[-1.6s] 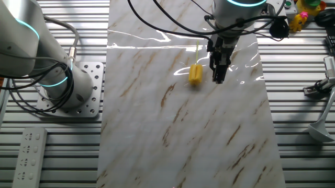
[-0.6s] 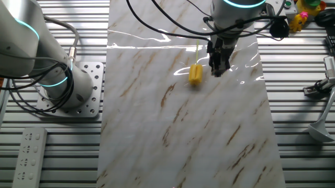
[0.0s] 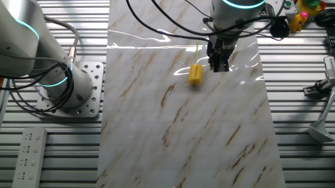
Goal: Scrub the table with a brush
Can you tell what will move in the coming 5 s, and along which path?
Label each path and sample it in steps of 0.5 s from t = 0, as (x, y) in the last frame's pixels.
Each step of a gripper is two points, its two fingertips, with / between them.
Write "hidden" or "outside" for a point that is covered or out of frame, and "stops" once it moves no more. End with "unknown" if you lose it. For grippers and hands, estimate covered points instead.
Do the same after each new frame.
gripper: (212, 68)/(212, 68) (212, 68)/(212, 68) (213, 68)/(213, 68) (220, 66)/(220, 66) (224, 62)/(224, 62) (212, 60)/(212, 60) (212, 59)/(212, 59) (212, 59)/(212, 59) (209, 56)/(209, 56) stops

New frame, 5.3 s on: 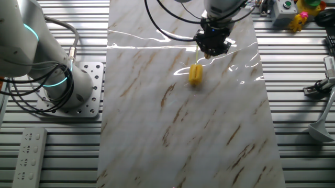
gripper: (208, 57)/(208, 57) (208, 57)/(208, 57) (198, 51)/(207, 53) (194, 49)/(204, 53) (195, 50)/(205, 53) (195, 51)/(205, 54) (193, 54)/(203, 57) (193, 54)/(202, 57) (192, 54)/(201, 56) (194, 55)/(199, 56) (201, 52)/(202, 52)

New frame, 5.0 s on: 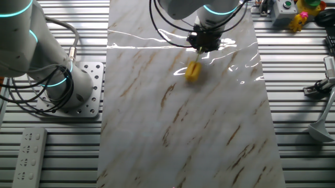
yellow sponge brush: (195, 66) (200, 69) (202, 70) (192, 71) (182, 68) (180, 62) (185, 59) (194, 62) (201, 65) (198, 66) (187, 64)
gripper: (201, 52)/(202, 52) (205, 52)/(206, 53) (205, 56)/(206, 56) (194, 58)/(195, 58) (186, 55)/(187, 55) (188, 47)/(188, 48) (191, 45)/(192, 46) (200, 48)/(201, 48) (205, 51)/(206, 51) (201, 53)/(201, 53) (189, 52)/(190, 53)

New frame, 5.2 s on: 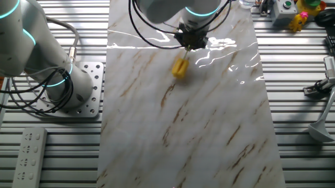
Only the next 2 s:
yellow sponge brush: (182, 64) (183, 60) (183, 61) (190, 63) (195, 64)
gripper: (188, 49)/(188, 50) (189, 47)/(189, 47) (188, 48)/(189, 48) (195, 49)/(196, 50) (198, 48)/(199, 48)

